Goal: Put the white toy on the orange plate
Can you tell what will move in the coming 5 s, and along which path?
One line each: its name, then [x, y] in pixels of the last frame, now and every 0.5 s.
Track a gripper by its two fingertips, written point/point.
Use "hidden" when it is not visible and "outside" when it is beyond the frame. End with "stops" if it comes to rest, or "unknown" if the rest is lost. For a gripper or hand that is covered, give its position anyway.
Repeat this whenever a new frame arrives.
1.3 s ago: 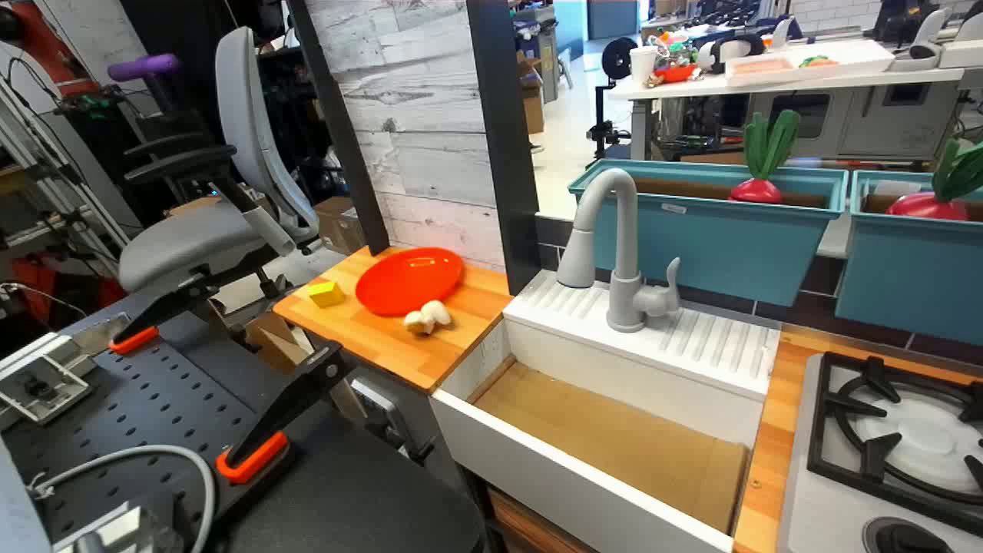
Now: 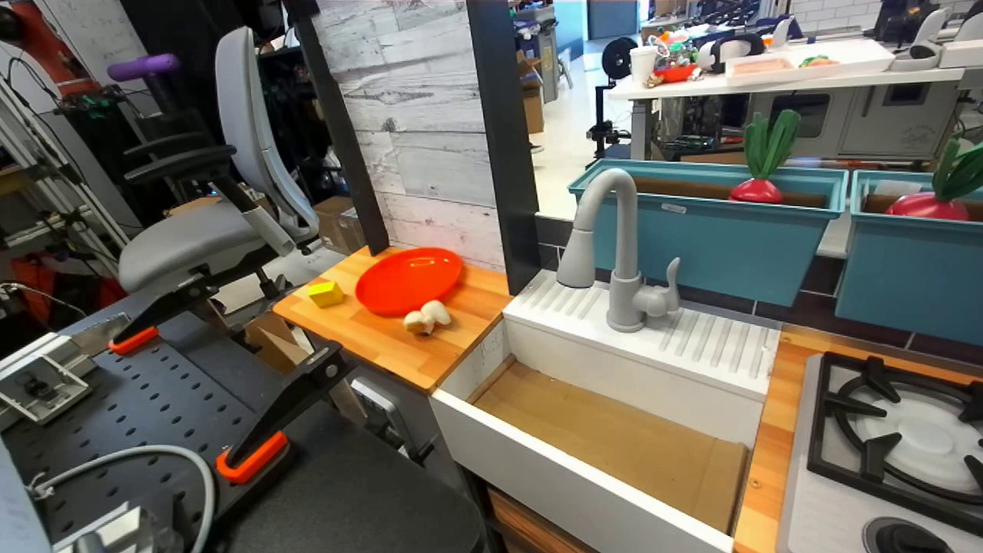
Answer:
white plush toy: [427, 318] [427, 318] [427, 318] [427, 318] [427, 318] [432, 313] [437, 307] [442, 302] [451, 302] stops
gripper: [309, 22]/[239, 34] [376, 182]/[314, 167] [414, 272]/[361, 251] [449, 328]/[400, 306] [461, 334]/[414, 315] [463, 331]/[417, 314] [471, 322]/[427, 307] [473, 319]/[428, 303] [468, 316]/[442, 308] [458, 315]/[455, 314] [470, 316]/[443, 308]

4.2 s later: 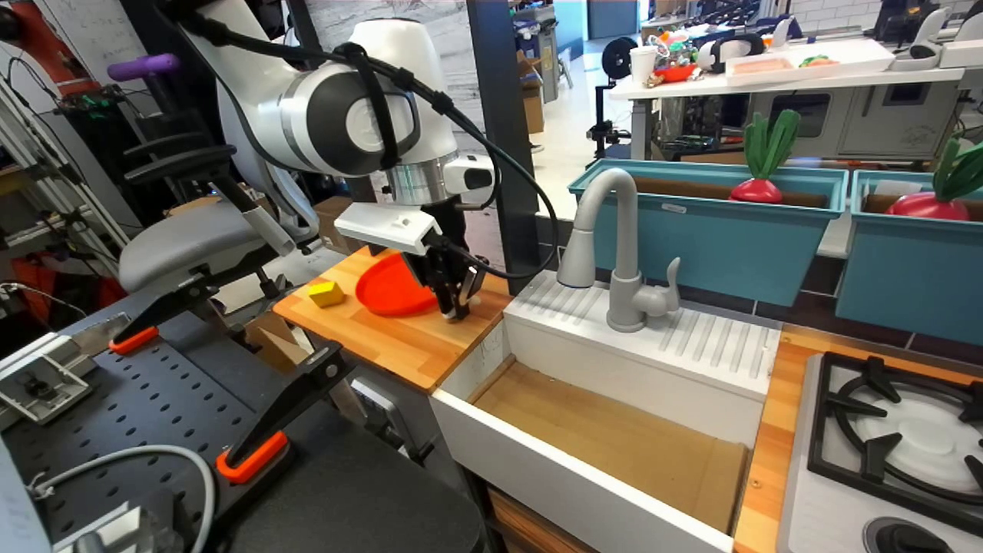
white plush toy: [455, 303] [453, 300] [452, 298] [453, 296] [453, 296] [453, 296] [453, 296] [450, 296] [452, 287] [441, 267] [418, 255]
gripper: [464, 316]/[448, 311] [463, 316]/[451, 313] [475, 314]/[439, 303] [480, 294]/[435, 280] [494, 278]/[450, 264] [496, 279]/[452, 265] [489, 289]/[446, 274] [468, 299]/[446, 292] [460, 289]/[453, 287] [448, 264]/[442, 262] [424, 253]/[417, 251]

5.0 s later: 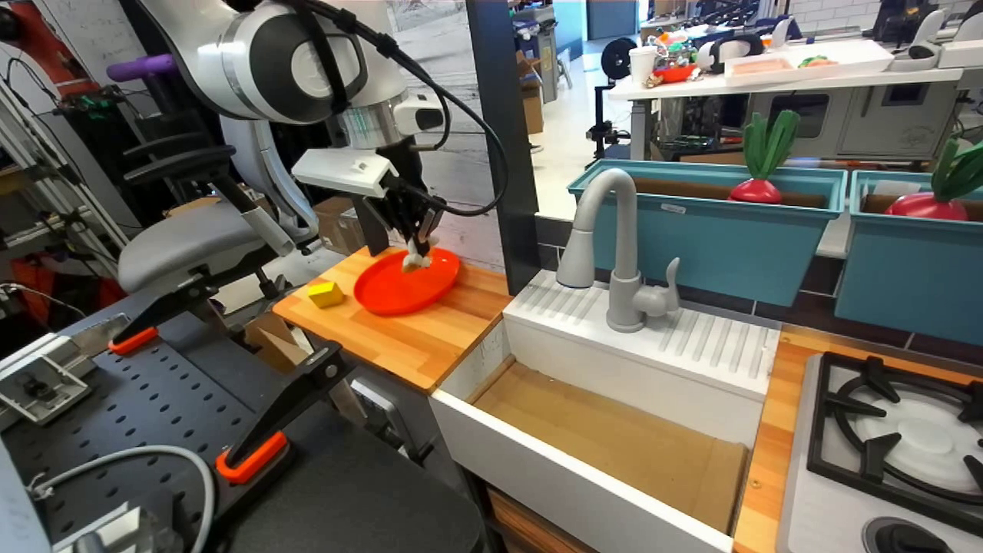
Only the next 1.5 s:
white plush toy: [418, 255] [409, 266] [401, 276] [402, 280]
gripper: [424, 253]/[417, 251] [405, 269]/[398, 267] [418, 278]/[395, 274] [421, 269]/[378, 262]

